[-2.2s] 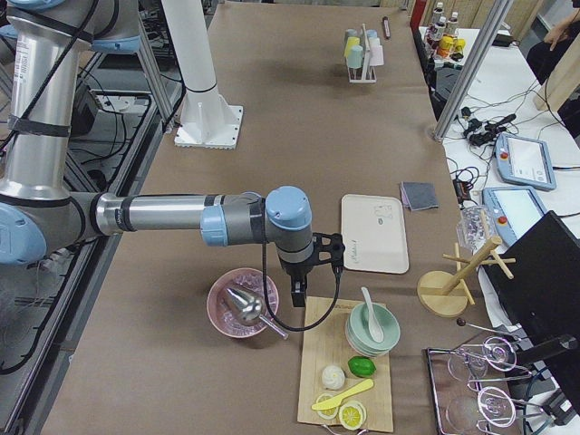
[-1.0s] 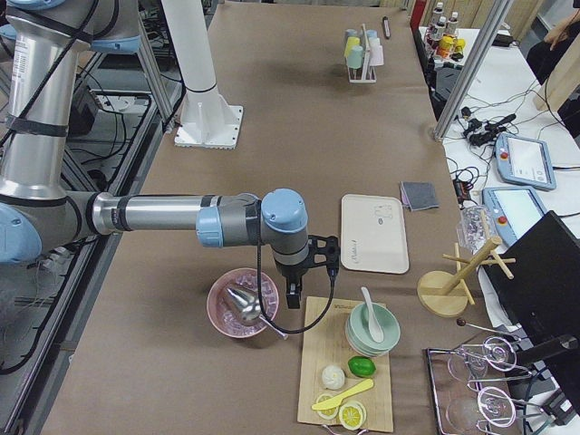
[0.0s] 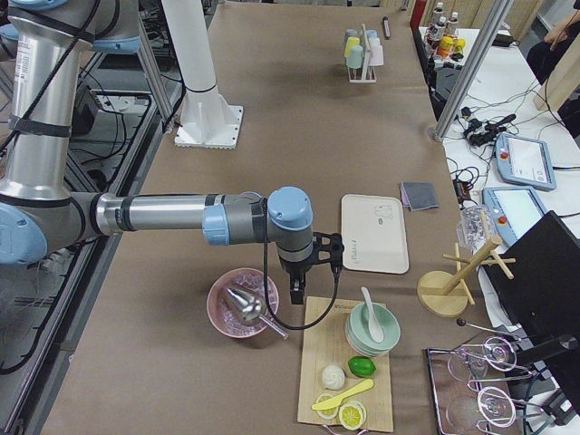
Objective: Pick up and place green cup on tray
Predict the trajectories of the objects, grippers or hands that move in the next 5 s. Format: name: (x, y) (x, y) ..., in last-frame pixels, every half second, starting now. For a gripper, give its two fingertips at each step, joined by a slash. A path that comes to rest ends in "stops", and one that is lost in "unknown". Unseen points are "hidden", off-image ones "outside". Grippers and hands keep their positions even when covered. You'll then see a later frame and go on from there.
robot's left gripper: (346, 1)/(349, 8) (337, 13)/(341, 19) (322, 32)/(325, 40) (308, 54)/(307, 65) (309, 47)/(301, 64) (322, 41)/(310, 57) (332, 41)/(318, 50) (335, 49)/(322, 49) (330, 64)/(318, 58) (332, 69)/(322, 62) (338, 72)/(330, 63)
robot's right gripper: (302, 268)/(301, 300) (308, 255)/(308, 286) (328, 250)/(333, 279) (356, 253)/(361, 280) (360, 248)/(362, 272) (363, 254)/(365, 278) (367, 260)/(370, 283) (367, 263)/(370, 283) (366, 265)/(369, 283) (367, 266)/(369, 281) (369, 268)/(370, 278)

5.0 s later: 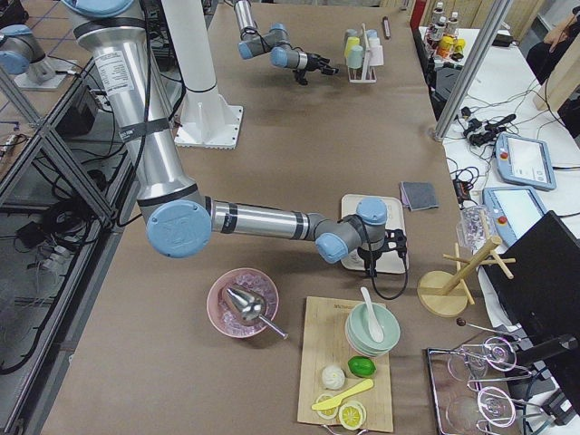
cream rectangular tray: (374, 233) (373, 231) (371, 230) (372, 223) (374, 209) (375, 187) (376, 162) (366, 141) (356, 125) (345, 127) (335, 128)
robot's left gripper: (338, 72)/(329, 63) (342, 67)/(333, 58) (347, 66)/(339, 57) (351, 67)/(344, 58) (353, 65)/(345, 56) (356, 62)/(348, 53) (359, 63)/(351, 55) (363, 65)/(355, 56) stops
robot's right gripper: (368, 268)/(370, 278) (369, 270)/(370, 276) (370, 271)/(370, 273) (374, 261)/(374, 263) (377, 242)/(377, 244) (381, 217)/(381, 218) (379, 196)/(380, 197) (372, 168)/(372, 170) (347, 153)/(347, 154) (331, 151)/(331, 152) (324, 153)/(324, 154)

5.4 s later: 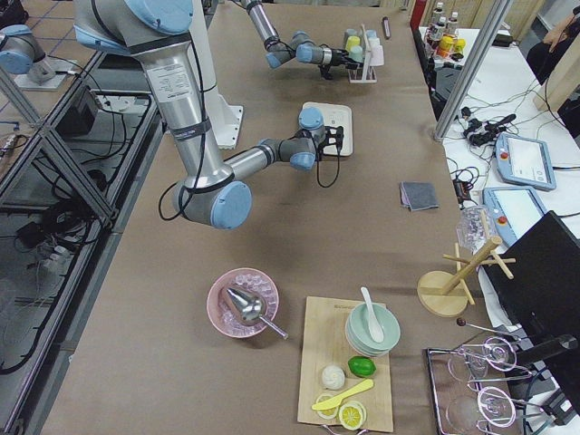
robot's right gripper: (322, 155)/(322, 156) (317, 158)/(317, 159) (319, 156)/(318, 162) (329, 146)/(327, 166) (333, 153)/(334, 173) (335, 198)/(345, 217) (336, 229)/(347, 254) (323, 268)/(327, 301) (316, 281)/(318, 316) (320, 276)/(321, 310) (321, 271)/(321, 304)

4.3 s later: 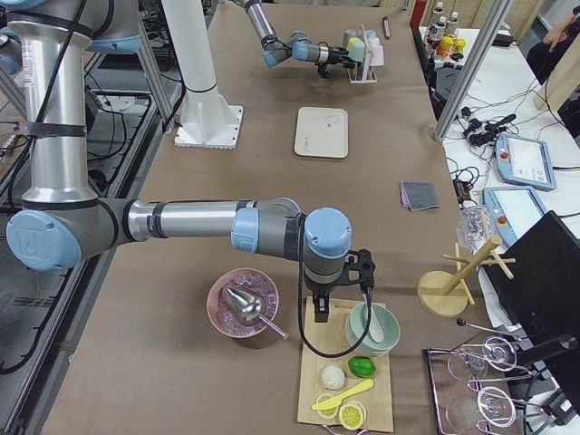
green cup: (357, 52) (358, 49) (358, 47) (357, 44) (356, 40) (356, 38) (349, 45) (339, 56) (330, 66) (324, 77) (317, 89)
robot's left gripper: (361, 65)/(355, 56) (360, 63)/(355, 54) (360, 61)/(355, 52) (359, 58)/(355, 49) (359, 56)/(355, 47) (360, 53)/(355, 45) (361, 49)/(356, 45) (357, 51)/(351, 55) (340, 66)/(332, 79) (323, 83)/(313, 97) (319, 92)/(309, 105)
robot's right gripper: (319, 279)/(320, 314) (321, 272)/(322, 305) (318, 273)/(319, 306) (318, 273)/(319, 306) (320, 274)/(320, 308) (327, 269)/(328, 302) (326, 271)/(326, 304) (320, 275)/(318, 310) (316, 283)/(313, 318) (315, 284)/(311, 320) (307, 287)/(301, 324)

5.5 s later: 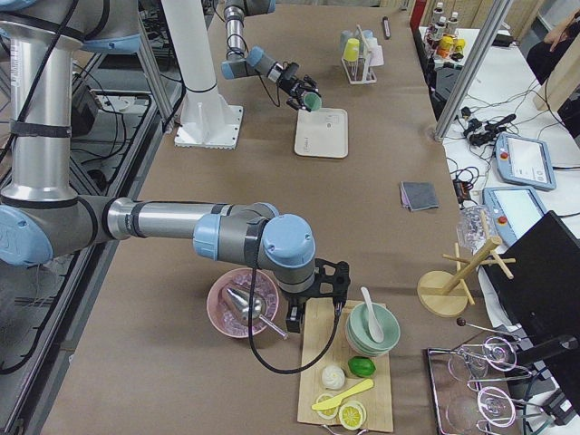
green cup: (311, 101) (318, 104) (323, 109) (327, 114) (329, 117) (329, 117) stops
robot's left gripper: (321, 100)/(312, 113) (327, 104)/(319, 116) (337, 110)/(330, 121) (338, 115)/(332, 126) (338, 116)/(331, 127) (338, 115)/(331, 127) (337, 116)/(330, 128) (336, 116)/(329, 128) (336, 116)/(328, 129) (336, 115)/(328, 126) (333, 113)/(325, 123)
robot's right gripper: (304, 287)/(299, 323) (298, 284)/(293, 320) (298, 285)/(292, 321) (297, 285)/(292, 321) (297, 285)/(292, 321) (298, 285)/(293, 321) (298, 285)/(294, 321) (299, 284)/(294, 320) (298, 285)/(293, 321) (298, 286)/(293, 322) (320, 289)/(318, 325)

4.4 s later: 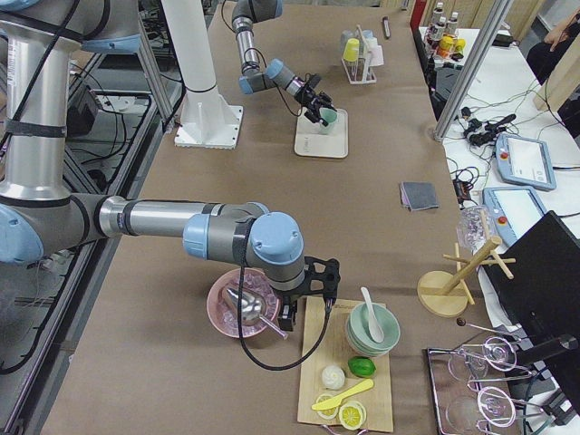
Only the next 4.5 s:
robot's left gripper: (336, 115)/(328, 127) (333, 113)/(325, 123) (333, 111)/(324, 121) (334, 100)/(325, 109) (347, 67)/(338, 75) (369, 32)/(363, 39) outside/(367, 5) outside outside outside
robot's right gripper: (298, 286)/(293, 322) (314, 289)/(311, 324) (331, 289)/(330, 324) (333, 287)/(332, 322) (332, 288)/(331, 323) stops

